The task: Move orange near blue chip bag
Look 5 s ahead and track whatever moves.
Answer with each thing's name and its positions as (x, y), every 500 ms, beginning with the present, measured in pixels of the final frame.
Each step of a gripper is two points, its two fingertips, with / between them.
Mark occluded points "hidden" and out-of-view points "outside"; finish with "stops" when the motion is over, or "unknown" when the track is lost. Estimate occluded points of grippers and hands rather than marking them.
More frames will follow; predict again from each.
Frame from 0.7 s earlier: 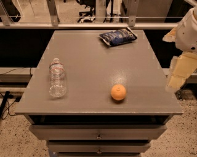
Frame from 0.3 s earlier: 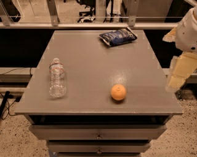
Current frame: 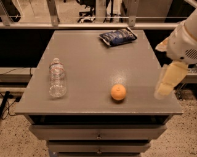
orange: (119, 92) (119, 92) (119, 92) (119, 92) (119, 92) (120, 84) (124, 73) (124, 73) (125, 60) (126, 43) (127, 38)
robot gripper: (159, 97)/(156, 48) (140, 101)/(143, 57) (127, 103)/(134, 62) (118, 105)/(127, 67) (113, 106)/(121, 75) (114, 92)/(118, 75) (117, 80)/(120, 67) (117, 80)/(120, 66) (119, 66)/(122, 53) (120, 48)/(123, 37) (121, 42)/(124, 33)

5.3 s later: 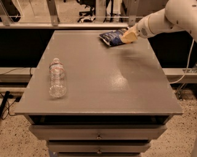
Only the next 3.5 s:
orange: (127, 37) (126, 38) (125, 40) (125, 44) (123, 45) (125, 45) (128, 45) (131, 44)
robot gripper: (123, 41)/(125, 33) (121, 40)/(124, 34) (120, 42)/(123, 36) (117, 44)/(125, 31) (115, 48)/(127, 29) (119, 48)/(134, 29) (130, 53)/(147, 32) (139, 56)/(154, 33)

